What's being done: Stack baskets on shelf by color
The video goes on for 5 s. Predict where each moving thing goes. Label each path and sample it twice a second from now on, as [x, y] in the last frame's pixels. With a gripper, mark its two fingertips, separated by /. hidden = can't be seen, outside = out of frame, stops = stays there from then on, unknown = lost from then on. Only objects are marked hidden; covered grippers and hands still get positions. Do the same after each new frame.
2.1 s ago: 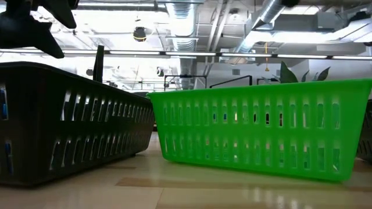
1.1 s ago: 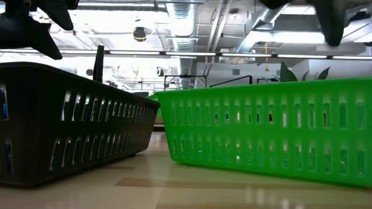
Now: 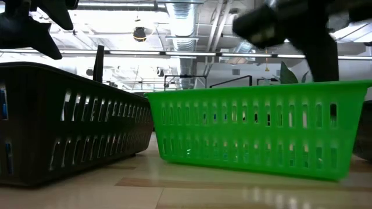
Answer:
green slotted basket: [258, 128] [269, 113] [217, 56] [183, 52] [171, 72] [171, 79] [171, 80] [172, 80] [172, 91] [172, 101] [171, 103]
robot's left gripper: [60, 58]/[70, 31] [63, 58]/[74, 32] [66, 58]/[78, 32] [71, 62]/[85, 39] [72, 67]/[87, 46] [71, 68]/[85, 48] [70, 68]/[85, 49] [70, 68]/[85, 49] [70, 68]/[84, 49] [68, 69]/[82, 49] [65, 68]/[76, 48]
robot's right gripper: outside/[326, 110] [323, 113]/[319, 113] [225, 19]/[225, 19] [184, 51]/[183, 51] [177, 75]/[176, 75] [178, 80]/[176, 79] [179, 81]/[177, 80] [179, 81]/[177, 80] [180, 82]/[176, 79] [187, 63]/[184, 62] [269, 20]/[275, 29]

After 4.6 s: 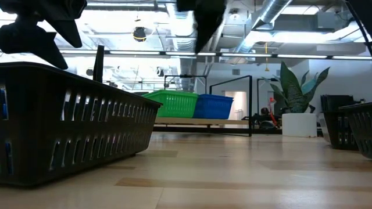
black slotted basket: [365, 129] [365, 129] [365, 129] [365, 129] [365, 129] [365, 129] [365, 129] [365, 129] [365, 129] [322, 103] [216, 37]
robot's left gripper: [66, 69]/[79, 49] [63, 67]/[74, 46] [63, 67]/[70, 45] [62, 67]/[70, 45] [62, 67]/[70, 45] [63, 67]/[70, 46] [62, 67]/[69, 46] [62, 67]/[70, 46] [64, 67]/[72, 46] [59, 67]/[67, 46] [54, 68]/[61, 45]
robot's right gripper: [194, 54]/[194, 56] [311, 17]/[318, 25] outside outside outside outside outside outside outside outside outside

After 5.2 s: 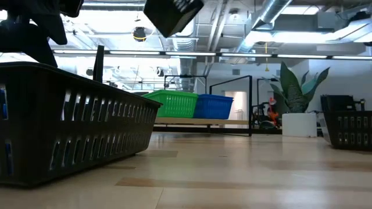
black slotted basket: [173, 10] [144, 35] [132, 66] [133, 80] [131, 93] [130, 103] stops
robot's left gripper: [55, 68]/[64, 46] [46, 72]/[58, 52] [44, 72]/[57, 52] [46, 72]/[58, 52] [48, 72]/[60, 52] [44, 73]/[59, 54] [68, 67]/[78, 62] [67, 81]/[67, 81] [74, 97]/[74, 97] [79, 104]/[79, 104] [85, 102]/[85, 102]
robot's right gripper: outside [143, 26]/[143, 26] [130, 57]/[130, 57] [136, 74]/[136, 74] [136, 75]/[135, 73] [136, 65]/[136, 64] [167, 15]/[166, 21] outside outside outside outside

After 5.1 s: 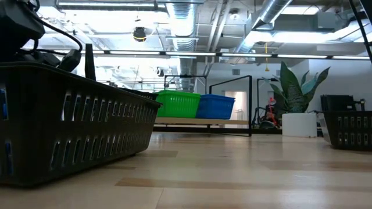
black slotted basket: [131, 103] [135, 102] [135, 102] [135, 102] [135, 102] [135, 102] [135, 102] [135, 102] [136, 102] [138, 102] [141, 102]
robot's left gripper: [85, 103]/[85, 103] [89, 105]/[89, 105] [88, 105]/[88, 105] [88, 111]/[88, 111] [92, 107]/[92, 107] [91, 101]/[91, 101] [89, 108]/[89, 108] [90, 106]/[90, 106] [94, 103]/[94, 103] [96, 103]/[96, 103] [94, 106]/[94, 106]
robot's right gripper: outside outside outside outside outside outside [177, 4]/[177, 8] [175, 9]/[175, 14] [174, 9]/[174, 13] stops

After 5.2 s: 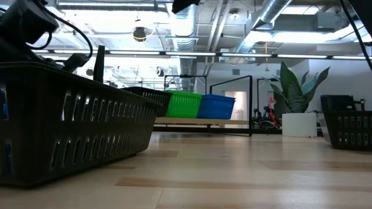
green slotted basket: [177, 103] [177, 103] [179, 103] [182, 103] [183, 103] [183, 103] [183, 103] [183, 103] [183, 103] [186, 103] [192, 103]
black slotted basket: [142, 102] [142, 102] [144, 102] [146, 102] [148, 102] [145, 102] [141, 103] [141, 103] [140, 103] [144, 103] [151, 103]
green slotted basket: [177, 106] [177, 106] [179, 106] [182, 106] [183, 106] [183, 106] [183, 106] [183, 106] [183, 106] [186, 106] [192, 106]
blue slotted baskets: [215, 107] [215, 107] [216, 107] [218, 107] [219, 107] [219, 107] [219, 107] [219, 107] [219, 107] [221, 107] [226, 107]
wooden shelf with black metal frame: [174, 111] [174, 111] [176, 111] [178, 111] [178, 111] [178, 111] [178, 111] [178, 111] [179, 111] [183, 112] [187, 112]
robot's left gripper: [87, 113]/[87, 113] [99, 106]/[99, 106] [105, 110]/[105, 110] [105, 103]/[105, 103] [69, 111]/[69, 111] [66, 109]/[66, 109] [70, 108]/[70, 108] [100, 70]/[100, 70] [96, 96]/[96, 96] [106, 103]/[106, 103] [112, 101]/[112, 101]
robot's right gripper: [173, 9]/[173, 13] [172, 4]/[172, 9] [168, 12]/[168, 17] [154, 38]/[153, 43] [142, 84]/[142, 86] [138, 93]/[138, 92] [139, 95]/[139, 94] [163, 20]/[164, 23] outside outside outside

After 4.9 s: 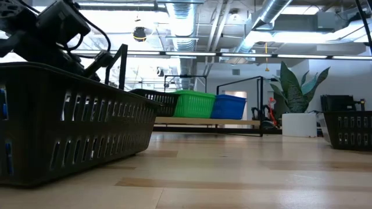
black slotted basket: [355, 130] [355, 130] [355, 130] [355, 130] [355, 130] [355, 130] [355, 130] [355, 130] [355, 130] [350, 130] [344, 130]
robot's left gripper: [110, 103]/[110, 102] [111, 95]/[111, 95] [110, 93]/[110, 93] [111, 94]/[111, 94] [116, 97]/[116, 97] [120, 98]/[120, 98] [115, 100]/[115, 100] [61, 92]/[61, 92] [58, 62]/[58, 53] [70, 65]/[72, 51] [70, 66]/[73, 52]
robot's right gripper: outside outside outside outside outside outside outside outside [371, 14]/outside outside outside

